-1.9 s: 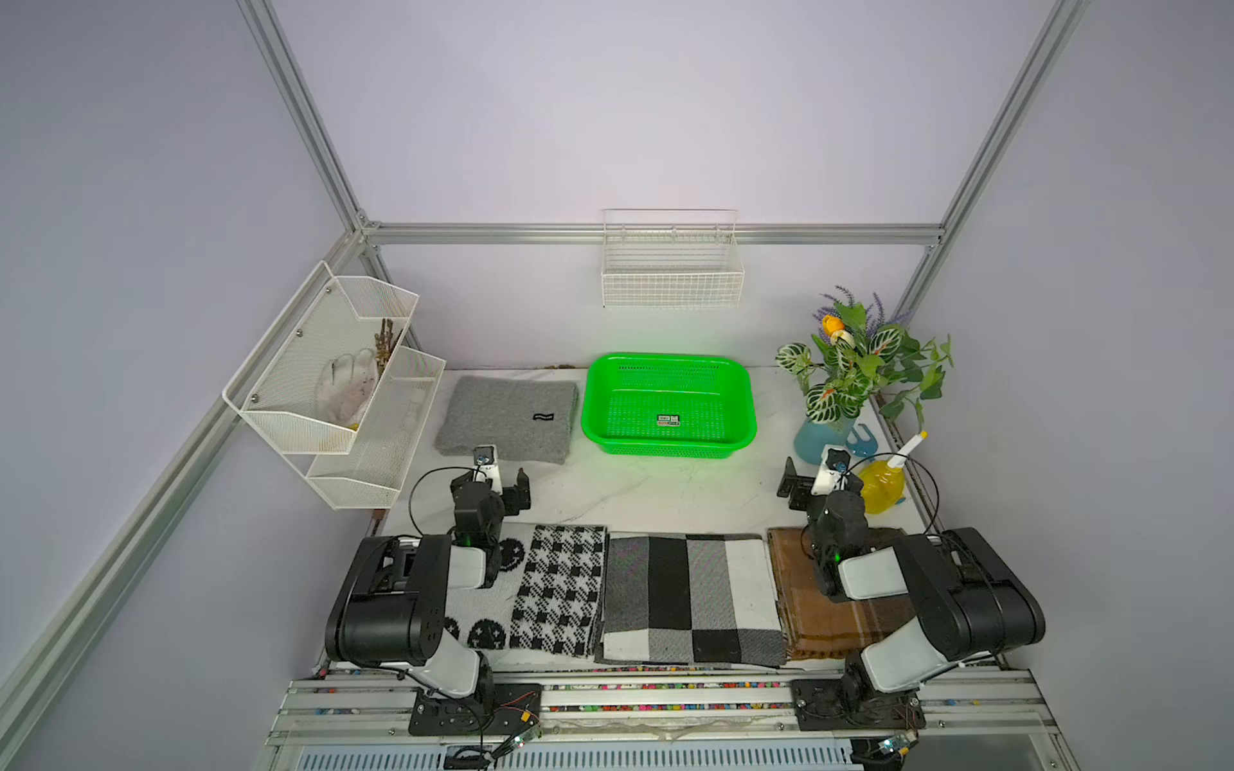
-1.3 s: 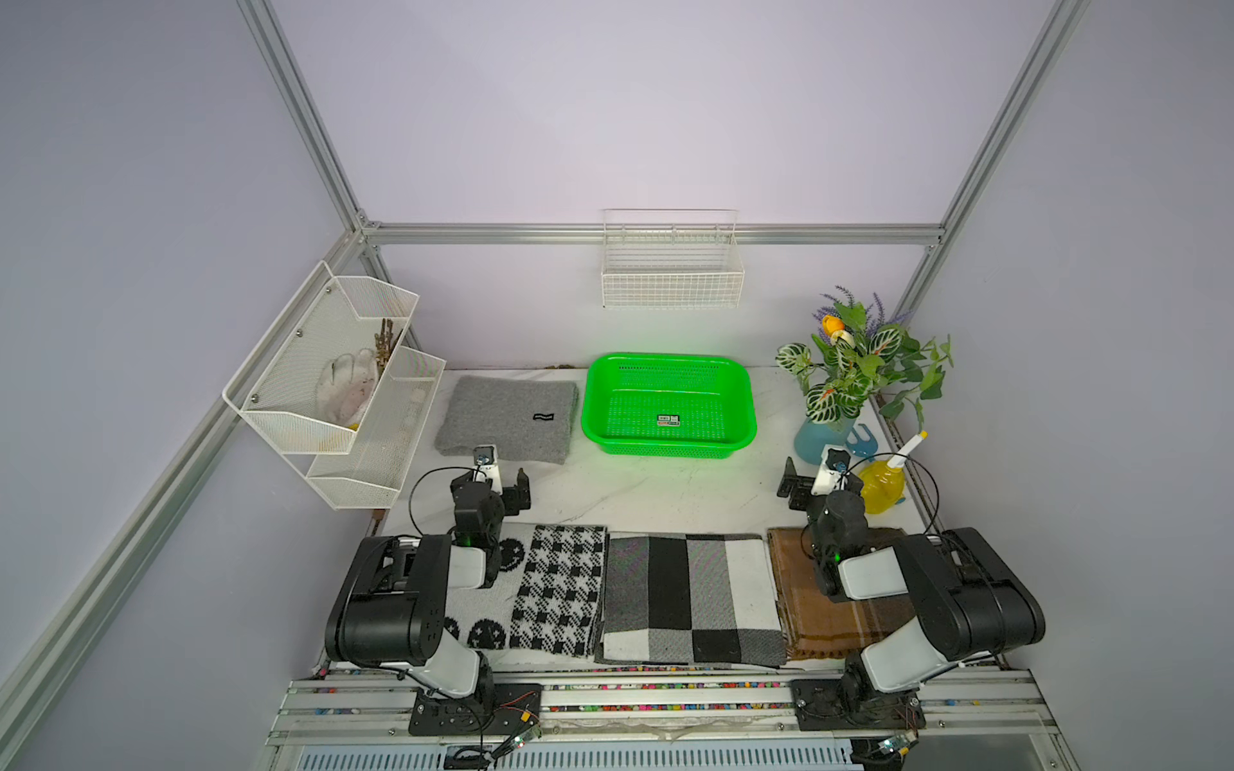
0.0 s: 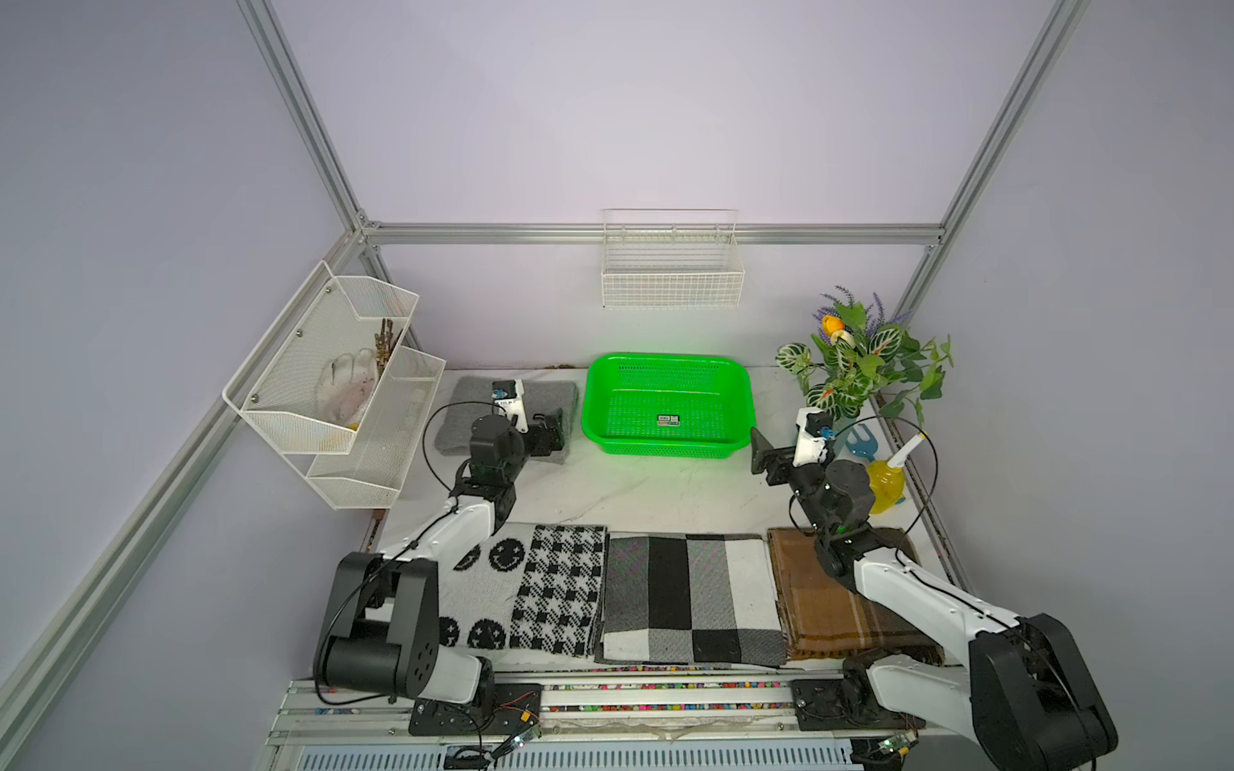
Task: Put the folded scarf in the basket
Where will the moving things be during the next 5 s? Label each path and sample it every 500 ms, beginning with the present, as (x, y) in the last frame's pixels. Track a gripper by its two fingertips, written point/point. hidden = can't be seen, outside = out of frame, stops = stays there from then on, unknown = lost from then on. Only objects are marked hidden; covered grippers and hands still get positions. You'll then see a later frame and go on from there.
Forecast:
green plastic basket: (667, 405) (667, 405) (668, 408) (673, 426) (678, 450) stops
robot's left gripper: (520, 412)/(561, 411) (569, 405)/(599, 400) (587, 413)/(598, 411) (588, 432)/(595, 430) (590, 457)/(597, 456) (581, 464)/(597, 462) (566, 477)/(587, 476) (596, 550)/(618, 552) (604, 577)/(629, 582) (600, 579)/(628, 583) (612, 575)/(639, 579)
robot's right gripper: (751, 430)/(796, 423) (711, 443)/(750, 435) (710, 440)/(748, 433) (708, 445)/(744, 437) (705, 459)/(741, 449) (704, 470)/(740, 461) (715, 504)/(749, 498) (733, 546)/(767, 546) (739, 567)/(776, 570) (726, 570)/(761, 571) (723, 569)/(758, 569)

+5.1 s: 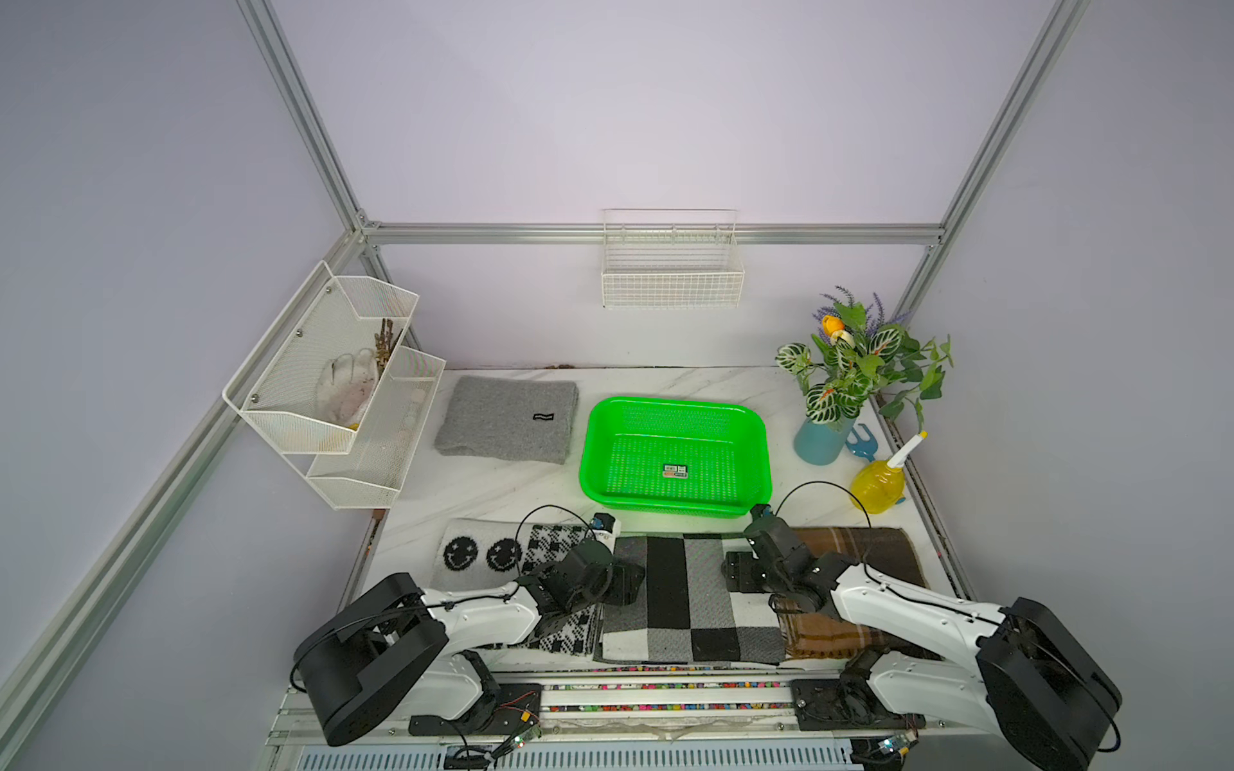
black, grey and white checked scarf: (692, 599) (690, 596) (688, 599) (689, 598) (690, 567) (686, 496) (682, 453) stops
robot's left gripper: (617, 572)/(643, 576) (633, 571)/(645, 574) (641, 574)/(646, 575) (638, 568)/(643, 569) (643, 538)/(648, 539) (645, 457)/(650, 458) (638, 418)/(642, 417) (639, 429)/(643, 428) (641, 434)/(645, 433) (632, 440)/(640, 439) (623, 437)/(638, 436)
robot's right gripper: (722, 569)/(758, 569) (711, 564)/(740, 564) (719, 574)/(725, 574) (720, 568)/(727, 568) (720, 536)/(726, 535) (710, 468)/(717, 467) (715, 426)/(722, 426) (704, 431)/(711, 431) (707, 440)/(714, 440) (706, 441)/(726, 439) (719, 439)/(742, 436)

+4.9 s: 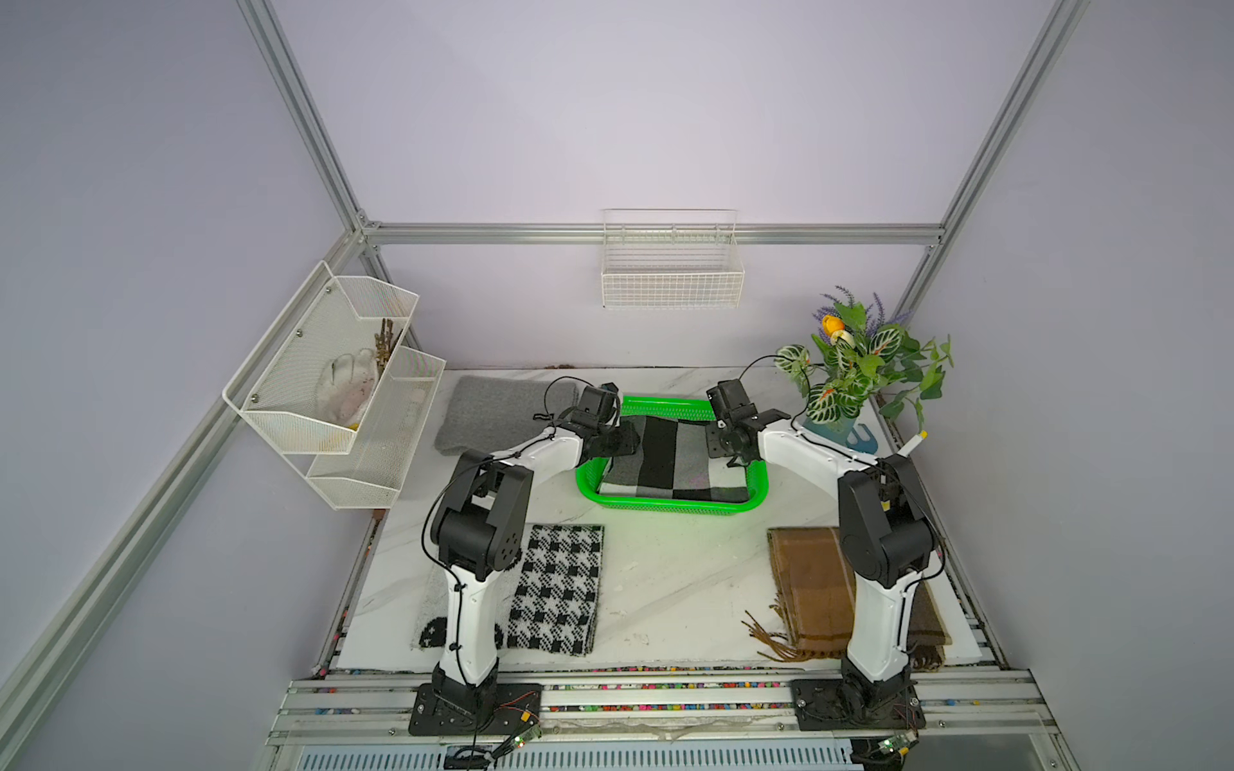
robot's left gripper: (626, 440)/(640, 439) (623, 422)/(639, 421) (651, 422)/(664, 422) (631, 436)/(643, 435) (625, 440)/(635, 439) (614, 415)/(630, 414) (577, 428)/(594, 426) (525, 494)/(540, 490) (541, 546)/(542, 545) stops
robot's right gripper: (714, 441)/(738, 438) (711, 428)/(727, 426) (700, 439)/(709, 438) (713, 441)/(720, 440) (723, 444)/(731, 443) (707, 429)/(724, 426) (668, 489)/(693, 478) (616, 579)/(636, 565) (596, 586)/(616, 575) (580, 586)/(601, 576) (571, 590)/(582, 587)

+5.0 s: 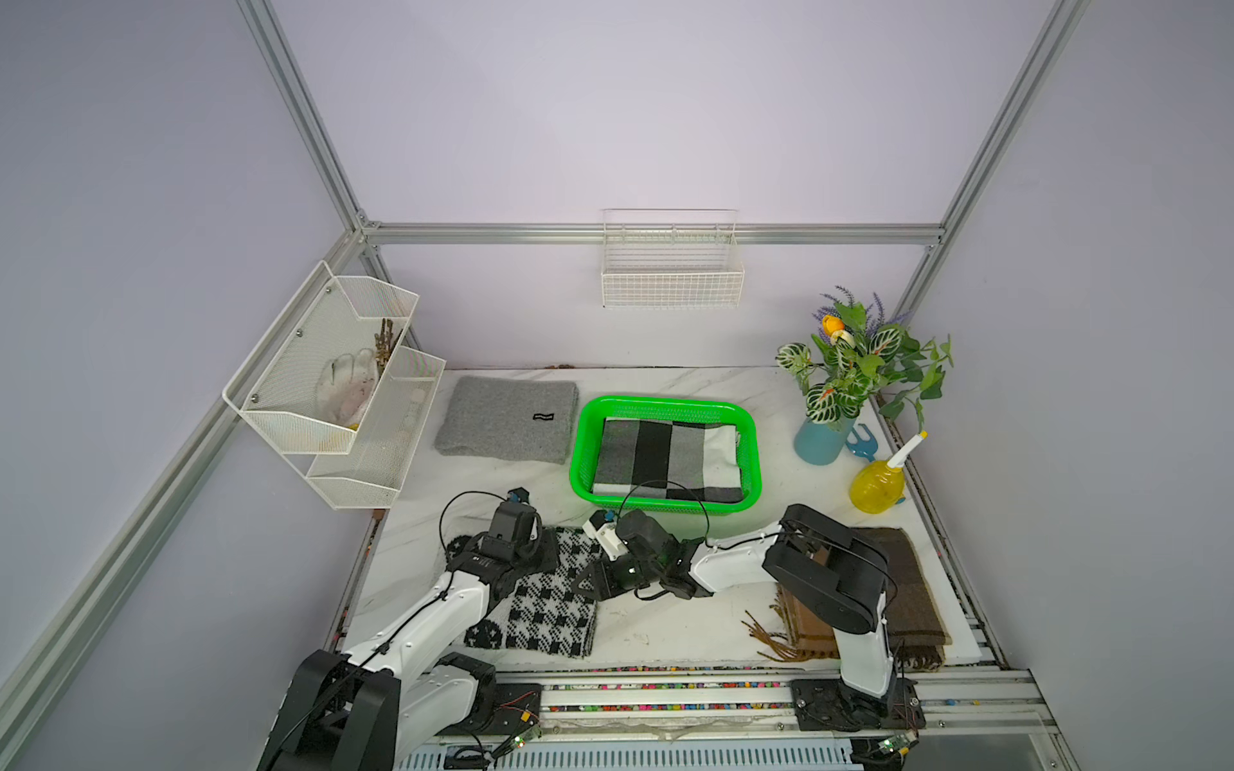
smiley and houndstooth scarf: (517, 588) (560, 583) (602, 578) (629, 574) (633, 574) (634, 574) (636, 576) (642, 557) (649, 532) (656, 489) (662, 469)
robot's left gripper: (551, 546)/(552, 546) (555, 543)/(564, 541) (551, 538)/(568, 534) (546, 560)/(569, 555) (555, 555)/(579, 549) (570, 553)/(590, 548) (588, 556)/(597, 554) (595, 550)/(598, 550) (605, 527)/(607, 526) (620, 444)/(623, 443) (630, 407)/(632, 406)
robot's right gripper: (571, 590)/(582, 587) (612, 583)/(614, 583) (670, 582)/(673, 582) (700, 579)/(702, 578) (695, 580)/(713, 578) (688, 582)/(706, 581) (686, 585)/(694, 584) (690, 583)/(693, 582) (695, 554)/(698, 553) (690, 457)/(693, 456) (707, 426)/(710, 427)

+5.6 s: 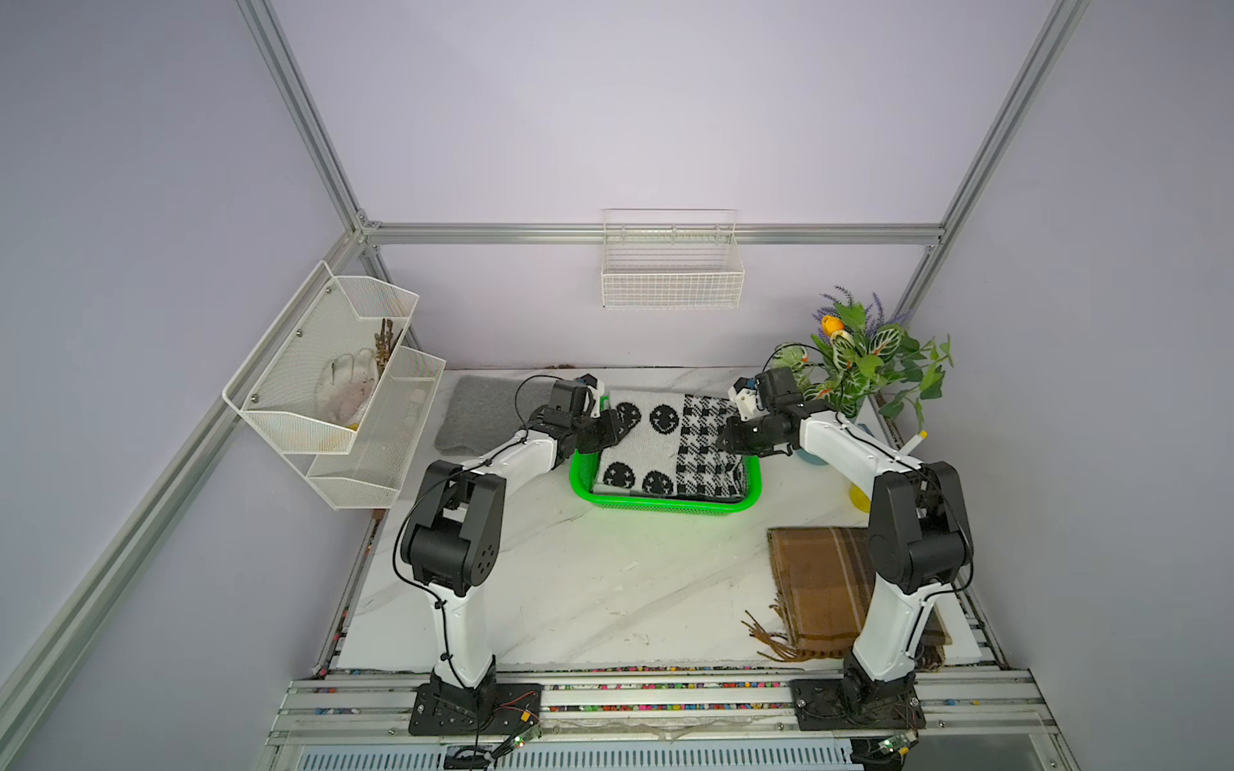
robot's left gripper: (625, 429)/(627, 428) (619, 439)/(621, 439) (616, 442)/(619, 441) (618, 443)/(620, 443) (610, 446)/(619, 445) (601, 450)/(612, 450) (593, 443)/(612, 443) (589, 427)/(610, 426) (609, 429)/(630, 429) (600, 427)/(621, 427) (646, 454)/(668, 459)
robot's right gripper: (718, 443)/(722, 443) (723, 449)/(726, 449) (723, 457)/(727, 456) (723, 460)/(727, 460) (717, 458)/(733, 455) (726, 452)/(746, 449) (735, 462)/(756, 457) (721, 465)/(724, 464) (726, 490)/(727, 490) (728, 481)/(729, 481) (740, 460)/(758, 458)

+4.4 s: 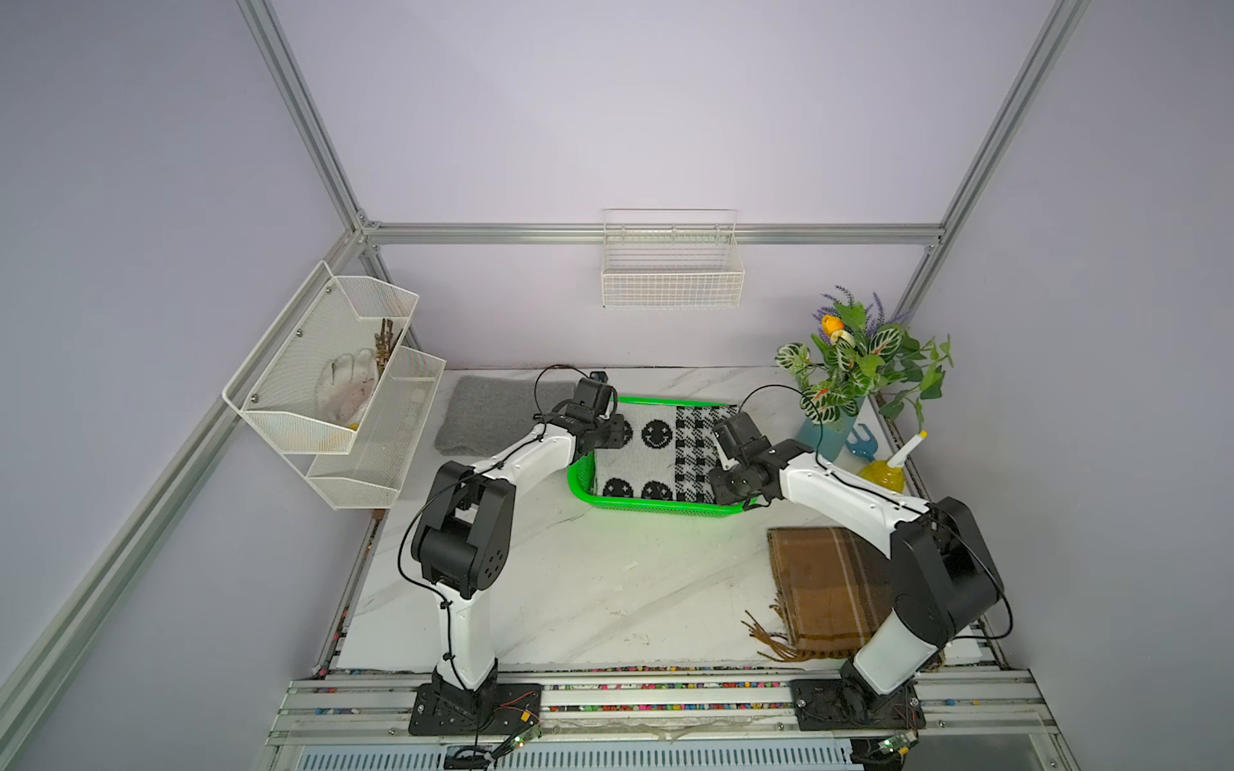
brown plaid fringed scarf: (854, 592) (854, 592) (854, 592) (854, 592) (856, 592) (858, 592) (832, 590) (770, 588) (700, 586) (657, 584) (653, 583)
robot's left gripper: (601, 428)/(622, 429) (633, 435)/(655, 438) (714, 565)/(744, 582) (753, 574)/(790, 590) (773, 577)/(810, 593) (797, 587)/(826, 598) (794, 596)/(795, 597) (717, 597)/(718, 597) (640, 583)/(642, 583) (598, 588)/(599, 587) (602, 583)/(605, 583)
robot's right gripper: (726, 486)/(728, 485) (736, 463)/(752, 461) (757, 465)/(778, 464) (756, 469)/(776, 467) (755, 470)/(775, 468) (757, 471)/(776, 468) (756, 473)/(774, 471) (748, 478)/(765, 475) (731, 505)/(751, 503) (716, 548)/(738, 545) (700, 563)/(720, 560)

